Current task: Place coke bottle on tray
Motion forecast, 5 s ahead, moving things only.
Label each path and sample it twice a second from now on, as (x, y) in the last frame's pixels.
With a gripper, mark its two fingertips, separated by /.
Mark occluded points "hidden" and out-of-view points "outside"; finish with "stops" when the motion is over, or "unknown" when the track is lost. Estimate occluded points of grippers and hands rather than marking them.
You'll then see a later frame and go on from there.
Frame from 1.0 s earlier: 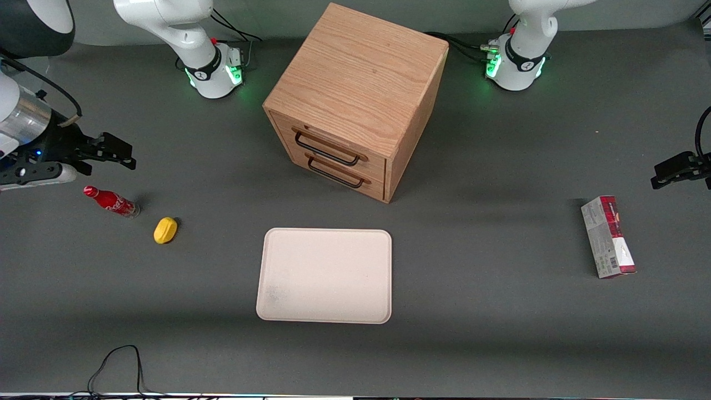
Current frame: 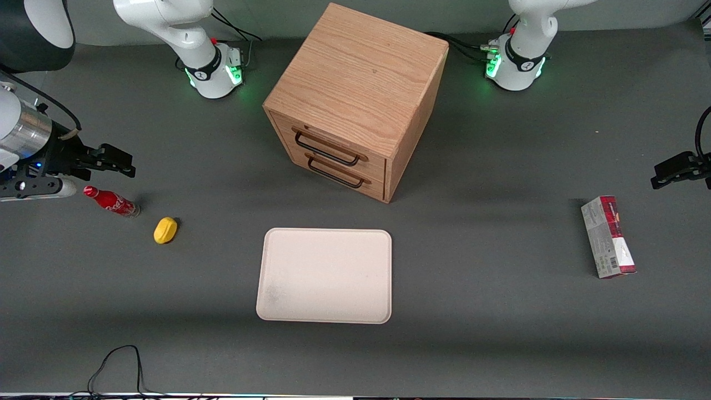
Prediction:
red coke bottle: (112, 202) (112, 202) (112, 202) (112, 202) (112, 202) (112, 202) (112, 202) (112, 202) (112, 202) (102, 199) (80, 193)
gripper: (92, 177)/(133, 174) (92, 174)/(133, 171) (75, 159)/(116, 157) outside/(27, 133) outside/(29, 133) (34, 165)/(69, 162) (54, 182)/(88, 180) (69, 192)/(101, 190) (78, 192)/(108, 190) (90, 193)/(102, 193) (92, 192)/(103, 190)

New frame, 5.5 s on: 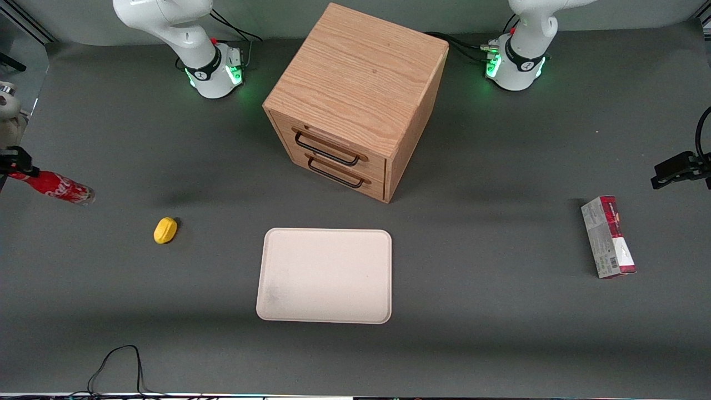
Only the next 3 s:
red coke bottle: (57, 187) (132, 226) (207, 265) (251, 290) (266, 295) (272, 294) (272, 294)
gripper: (23, 175)/(37, 173) (47, 191)/(61, 190) (185, 251)/(198, 255) (235, 280)/(246, 284) (251, 285)/(262, 289) (252, 283)/(270, 290) (237, 279)/(270, 291)

